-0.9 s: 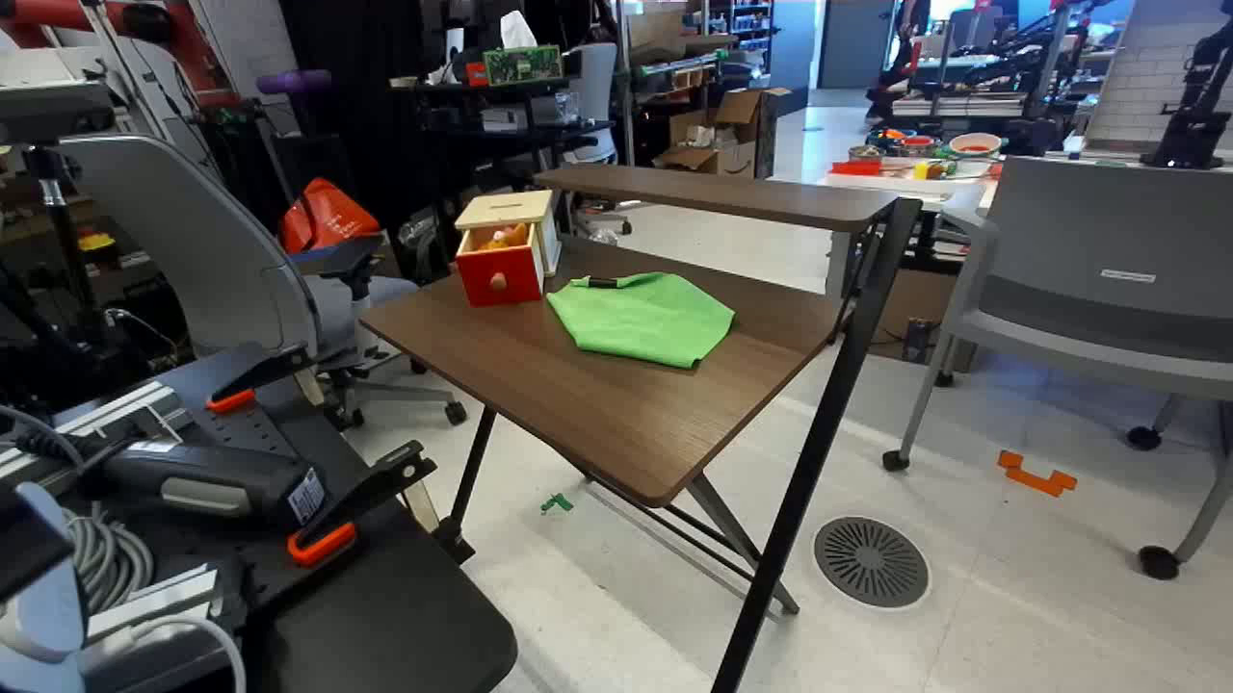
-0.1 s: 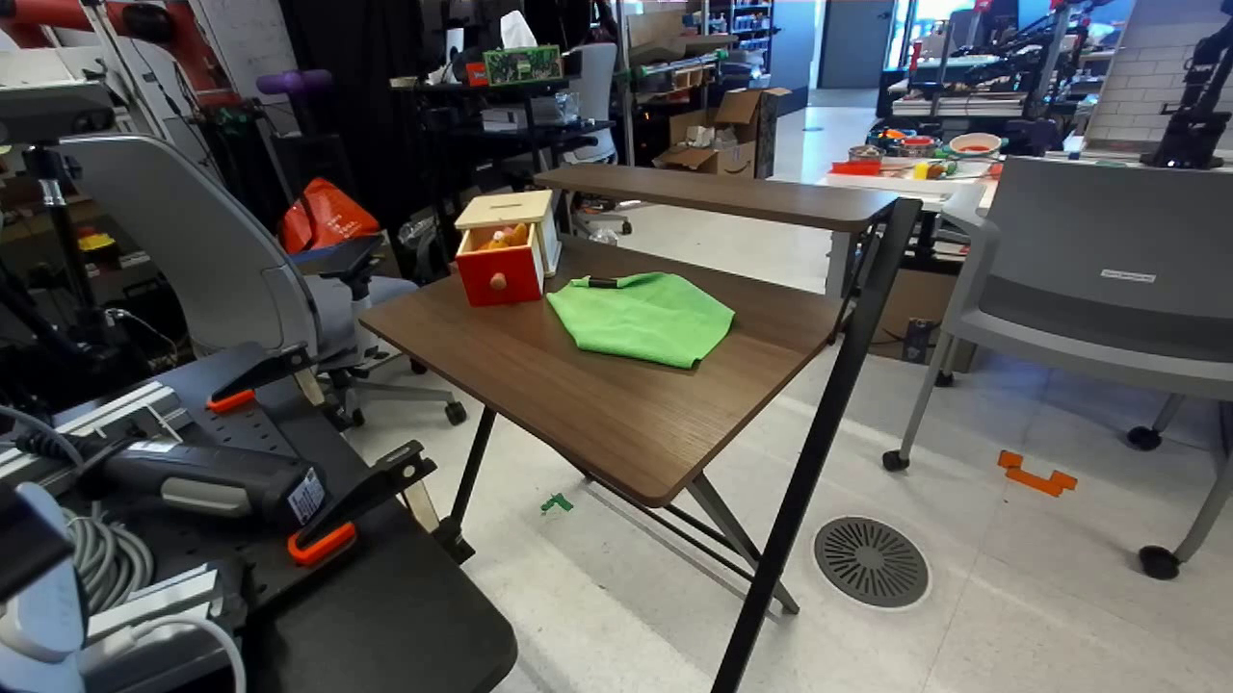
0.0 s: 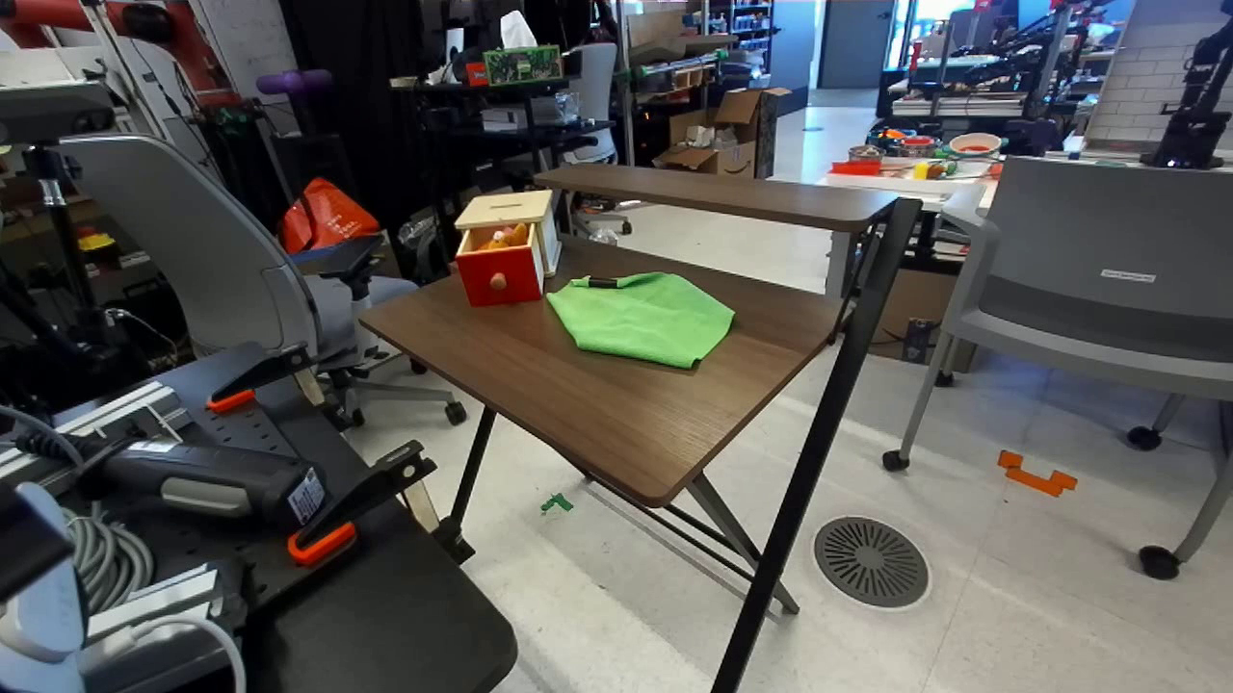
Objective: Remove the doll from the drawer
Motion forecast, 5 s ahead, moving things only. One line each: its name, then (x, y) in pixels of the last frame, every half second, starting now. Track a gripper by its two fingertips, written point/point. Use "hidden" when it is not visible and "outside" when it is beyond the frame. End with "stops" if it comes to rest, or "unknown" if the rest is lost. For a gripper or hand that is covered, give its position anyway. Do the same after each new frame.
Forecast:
gripper: outside outside outside outside outside (270, 20)/(243, 29) (399, 151)/(358, 144) (462, 189)/(423, 177) (494, 215)/(459, 200) (508, 225)/(474, 211) (515, 236)/(481, 221)

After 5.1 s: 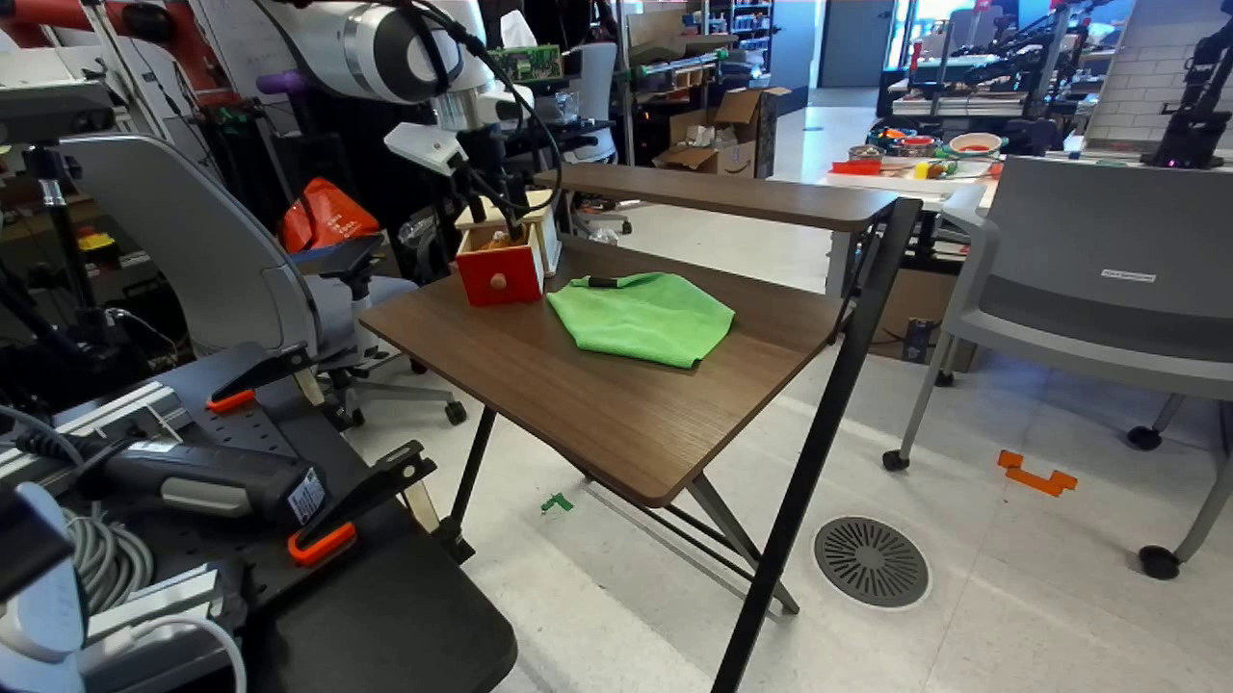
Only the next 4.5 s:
orange plush doll: (505, 241) (505, 241) (506, 244) (508, 243) (511, 232) (527, 249) (522, 312) (524, 340) (525, 368) (526, 391)
gripper: (518, 238)/(484, 222) (517, 237)/(491, 225) (518, 250)/(512, 247) (519, 247)/(517, 245) (521, 216)/(519, 215) (546, 236)/(543, 235) (533, 308)/(531, 306) (525, 352)/(523, 349) (534, 380)/(532, 376) (555, 371)/(541, 349)

